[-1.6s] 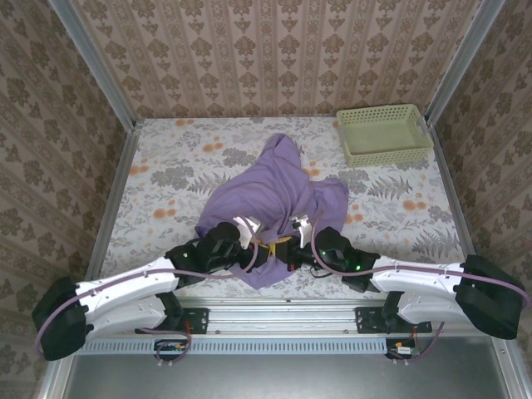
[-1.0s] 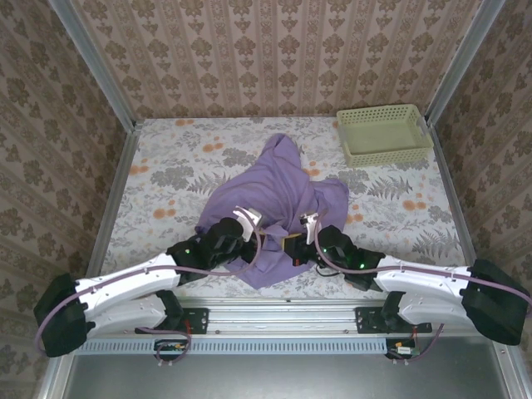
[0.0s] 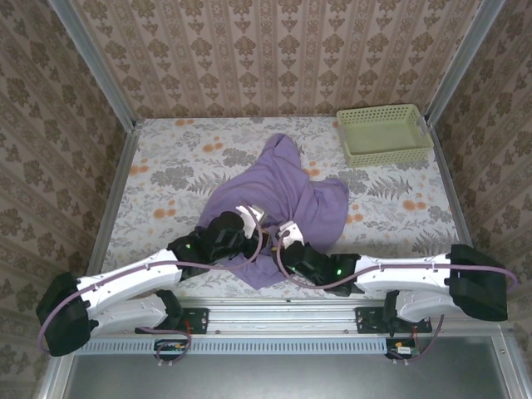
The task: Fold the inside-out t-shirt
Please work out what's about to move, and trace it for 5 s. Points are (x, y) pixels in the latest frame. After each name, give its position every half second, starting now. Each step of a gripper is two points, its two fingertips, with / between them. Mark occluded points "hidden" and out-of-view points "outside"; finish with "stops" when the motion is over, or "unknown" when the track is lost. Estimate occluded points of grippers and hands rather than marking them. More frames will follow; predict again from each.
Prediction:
purple t-shirt: (271, 212) (271, 212) (271, 212) (271, 212) (272, 211) (273, 211) (275, 210) (277, 209) (280, 208) (277, 202) (263, 178)
robot's left gripper: (267, 233)/(267, 233) (241, 228)/(258, 235) (245, 236)/(259, 239) (259, 235)/(259, 235) (254, 230)/(254, 230) (260, 236)/(260, 236) (271, 239)/(271, 239) (263, 227)/(271, 234) (199, 232)/(221, 234) (216, 238)/(216, 238) (132, 125)/(132, 125)
robot's right gripper: (274, 248)/(281, 244) (296, 236)/(296, 236) (289, 237)/(290, 237) (292, 238)/(293, 238) (312, 235)/(313, 236) (292, 244)/(310, 238) (274, 251)/(293, 230) (289, 232)/(289, 231) (339, 222)/(340, 222) (338, 215)/(339, 215) (316, 125)/(317, 125)

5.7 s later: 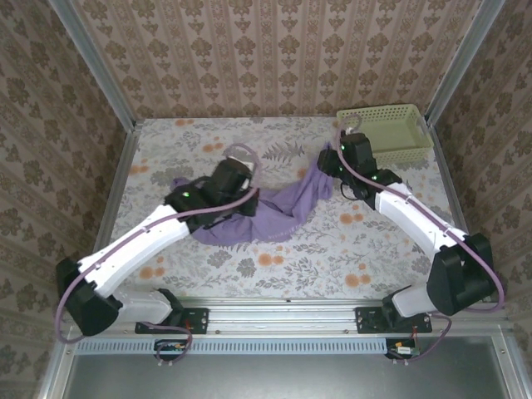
purple t-shirt: (254, 205) (259, 212) (259, 212) (259, 212) (262, 212) (273, 217) (275, 219) (276, 223) stops
robot's left gripper: (253, 196)/(253, 196) (266, 213)/(285, 219) (225, 221)/(248, 228) (231, 207)/(231, 207) (235, 210)/(252, 216) (245, 216)/(257, 223) (246, 208)/(246, 208) (236, 208)/(236, 208) (238, 208)/(238, 208) (238, 205)/(238, 205) (240, 204)/(240, 204)
robot's right gripper: (322, 157)/(334, 159) (322, 185)/(343, 191) (287, 230)/(310, 228) (271, 234)/(288, 235) (283, 223)/(284, 223) (288, 220)/(289, 220) (293, 225)/(294, 225) (298, 222)/(299, 221) (302, 226)/(316, 221) (275, 219)/(285, 212) (257, 221)/(266, 217)

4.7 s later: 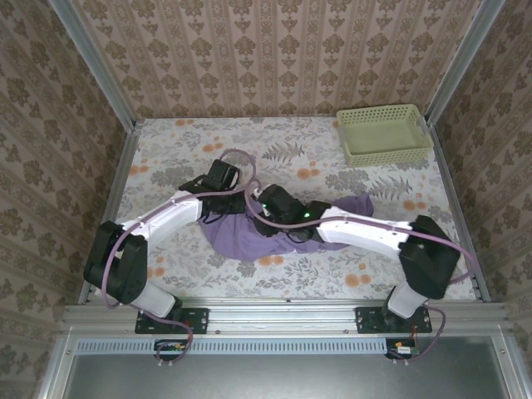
robot's left gripper: (241, 204)/(241, 204) (240, 203)/(240, 203) (240, 204)/(240, 204) (240, 204)/(240, 204) (236, 208)/(241, 207) (245, 220)/(257, 223) (253, 219)/(265, 224) (269, 218)/(270, 219) (258, 206)/(258, 206) (245, 193)/(245, 193) (258, 195)/(258, 195)
robot's right gripper: (258, 220)/(266, 215) (257, 219)/(268, 215) (264, 214)/(265, 214) (269, 217)/(270, 216) (272, 212)/(273, 212) (272, 214)/(272, 214) (268, 218)/(269, 218) (270, 217)/(270, 217) (281, 216)/(282, 215) (279, 215)/(293, 210) (265, 227)/(285, 215)

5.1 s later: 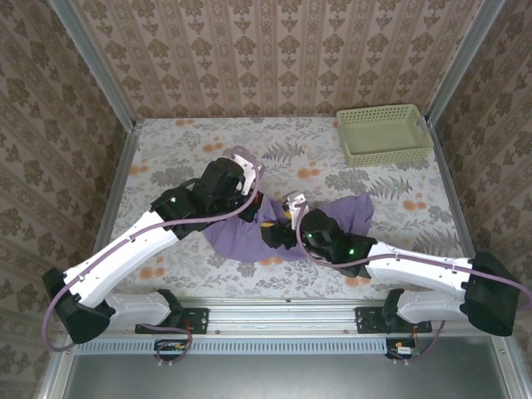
robot's left gripper: (260, 196)/(260, 196) (257, 204)/(262, 207) (238, 224)/(251, 226) (244, 244)/(249, 244) (251, 226)/(261, 228) (258, 231)/(258, 231) (253, 233)/(253, 233) (259, 241)/(259, 241) (260, 239)/(260, 239) (254, 237)/(256, 239) (241, 239)/(247, 241)
robot's right gripper: (263, 224)/(284, 211) (262, 204)/(266, 203) (270, 200)/(271, 199) (278, 205)/(279, 205) (272, 211)/(273, 211) (278, 216)/(278, 215) (292, 213)/(294, 213) (294, 225)/(309, 219) (267, 245)/(276, 238) (271, 236)/(271, 236) (266, 221)/(267, 221)

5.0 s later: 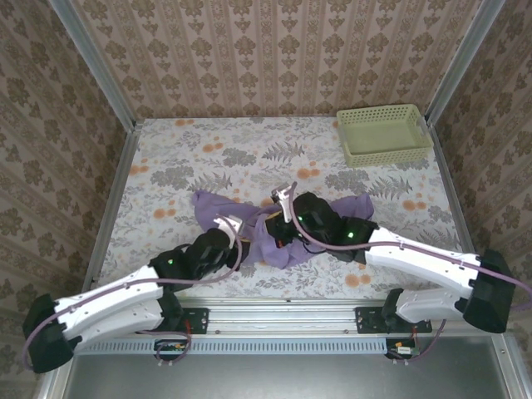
robot's left gripper: (241, 239)/(247, 241) (253, 232)/(265, 237) (249, 237)/(252, 238) (247, 238)/(249, 238) (244, 234)/(244, 234) (243, 237)/(243, 237) (241, 242)/(241, 242) (241, 240)/(241, 240) (242, 234)/(247, 236) (218, 233)/(232, 234) (209, 223)/(228, 221)
robot's right gripper: (266, 221)/(267, 220) (262, 217)/(262, 217) (269, 225)/(280, 220) (265, 230)/(267, 229) (266, 214)/(267, 214) (257, 203)/(266, 198) (247, 223)/(257, 219) (250, 226)/(250, 226) (252, 220)/(256, 218) (276, 202)/(291, 199) (281, 211)/(282, 211)

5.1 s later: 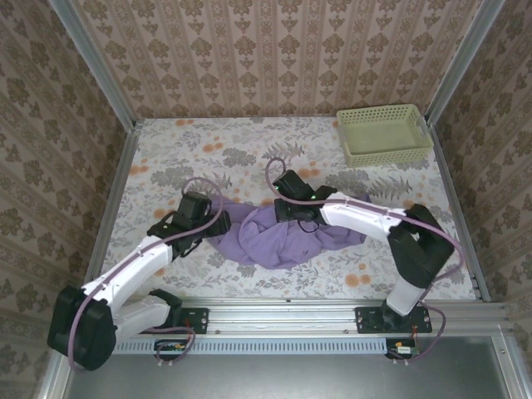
purple t-shirt: (280, 231) (281, 229) (282, 228) (276, 190) (257, 232) (260, 233) (260, 233) (260, 230) (260, 226) stops
robot's left gripper: (202, 223)/(224, 219) (185, 209)/(206, 199) (199, 196)/(202, 194) (142, 143)/(142, 143) (184, 226)/(184, 226) (189, 213)/(189, 213) (189, 216)/(189, 216) (188, 216)/(188, 216) (188, 211)/(188, 211) (190, 206)/(191, 205) (190, 206)/(191, 205)
robot's right gripper: (283, 208)/(283, 208) (328, 202)/(328, 202) (346, 208)/(347, 207) (389, 161)/(390, 161) (359, 232)/(360, 232) (345, 225)/(361, 228) (321, 235)/(334, 237) (321, 230)/(322, 230) (329, 203)/(330, 203) (322, 205)/(336, 205) (314, 226)/(326, 226)

